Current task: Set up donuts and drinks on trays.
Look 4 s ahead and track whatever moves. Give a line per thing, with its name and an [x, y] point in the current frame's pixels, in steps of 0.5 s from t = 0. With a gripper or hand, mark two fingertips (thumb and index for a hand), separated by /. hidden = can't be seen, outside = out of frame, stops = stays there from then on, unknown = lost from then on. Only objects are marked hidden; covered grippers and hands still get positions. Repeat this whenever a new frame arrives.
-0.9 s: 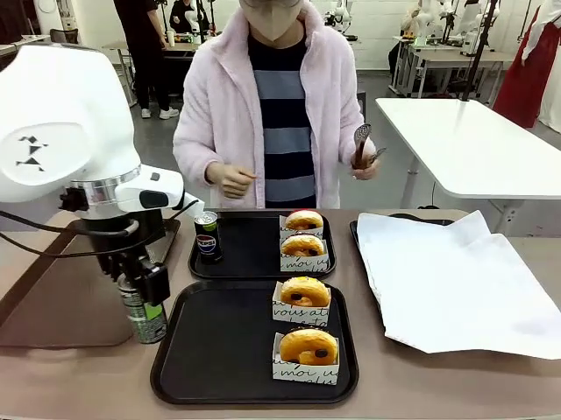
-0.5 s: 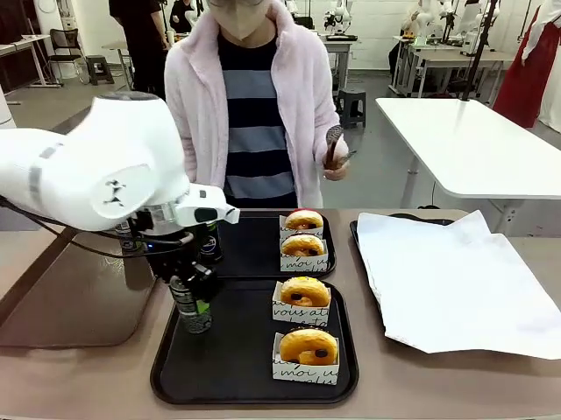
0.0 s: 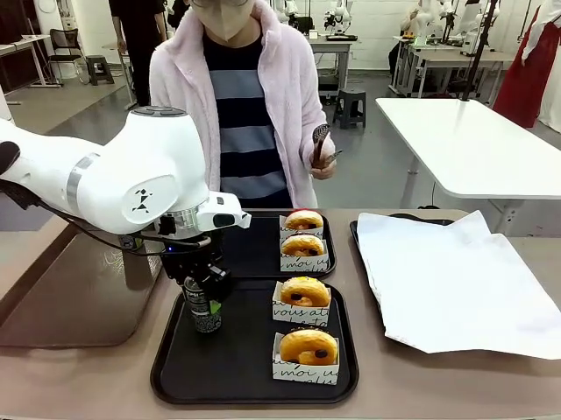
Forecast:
metal serving tongs: [322, 150] [321, 151] [332, 157] [344, 162] [342, 164] stops
human hand on the right: [313, 157]/[329, 161] [312, 158]/[328, 164] [323, 163]/[337, 169] [333, 167]/[346, 175] [331, 168]/[345, 176] [330, 167]/[345, 175] [330, 167]/[343, 175] stops
robot's left gripper: [218, 309]/[188, 294] [220, 309]/[186, 291] [219, 308]/[184, 290] [211, 285]/[174, 270] [149, 268]/[108, 257] [144, 267]/[103, 258] [123, 234]/[90, 247] outside outside

